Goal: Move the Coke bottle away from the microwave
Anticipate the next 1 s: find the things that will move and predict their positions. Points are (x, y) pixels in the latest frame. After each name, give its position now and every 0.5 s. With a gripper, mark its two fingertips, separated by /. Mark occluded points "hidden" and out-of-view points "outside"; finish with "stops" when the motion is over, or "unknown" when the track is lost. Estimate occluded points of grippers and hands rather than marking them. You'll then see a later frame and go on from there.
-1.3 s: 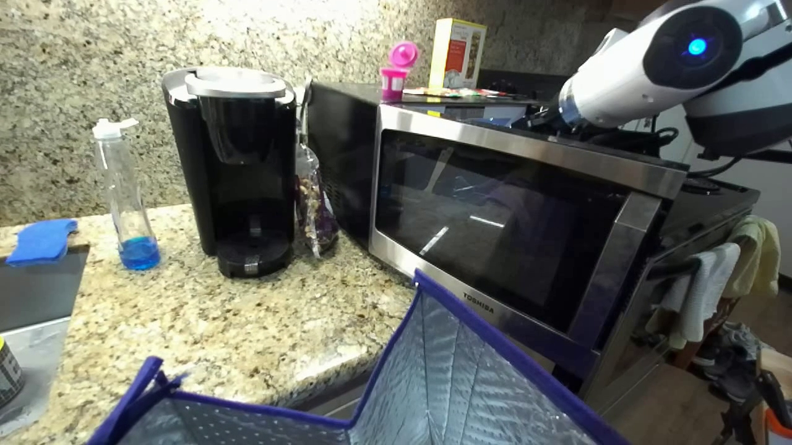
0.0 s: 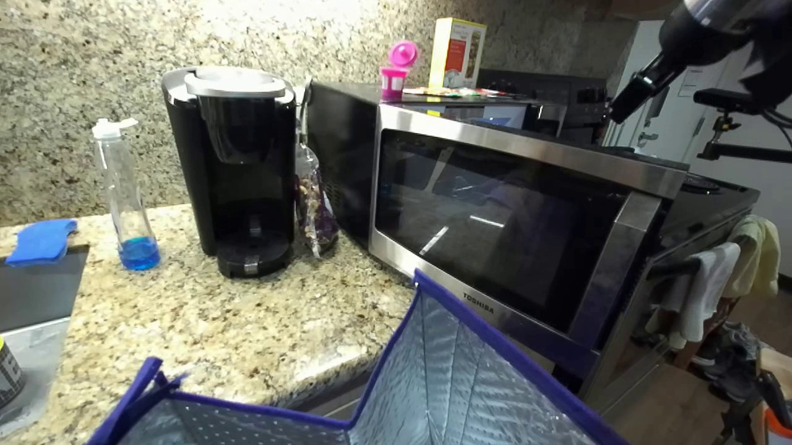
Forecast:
black robot gripper: (616, 121)/(606, 116) (697, 58)/(689, 55) (665, 100)/(655, 115)

